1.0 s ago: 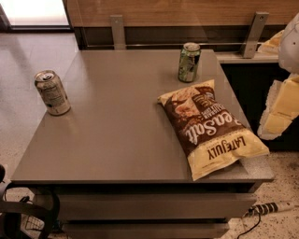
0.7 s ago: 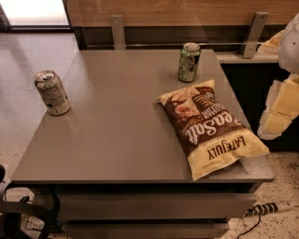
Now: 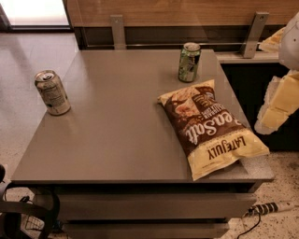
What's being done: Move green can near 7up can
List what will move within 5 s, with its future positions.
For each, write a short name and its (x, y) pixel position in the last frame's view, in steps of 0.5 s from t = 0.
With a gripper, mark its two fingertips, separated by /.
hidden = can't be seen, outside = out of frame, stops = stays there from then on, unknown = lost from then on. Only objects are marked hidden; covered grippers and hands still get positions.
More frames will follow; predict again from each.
robot gripper: (261, 132)/(259, 118) (245, 107)/(246, 96) (221, 78)/(224, 70) (200, 56)/(204, 49) (192, 54)/(193, 47) (183, 55)/(185, 47) (176, 61)/(184, 51) (173, 63)/(182, 52) (176, 59)/(182, 53) (176, 58)/(181, 53) (175, 58)/(179, 53)

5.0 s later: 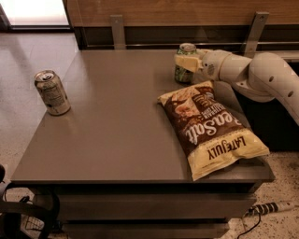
green soda can: (185, 63) (189, 52) (185, 43) (170, 42) (139, 50) (115, 58) (104, 65) (94, 77) (78, 94) (68, 108) (65, 113)
robot gripper: (175, 58)/(179, 53) (177, 47)/(182, 41) (172, 40)/(178, 32) (155, 39)/(162, 28) (123, 48)/(130, 35) (97, 56)/(104, 42) (85, 62)/(92, 49) (75, 75)/(82, 61) (57, 92)/(65, 78) (48, 106)/(55, 93) (46, 113)/(53, 99)

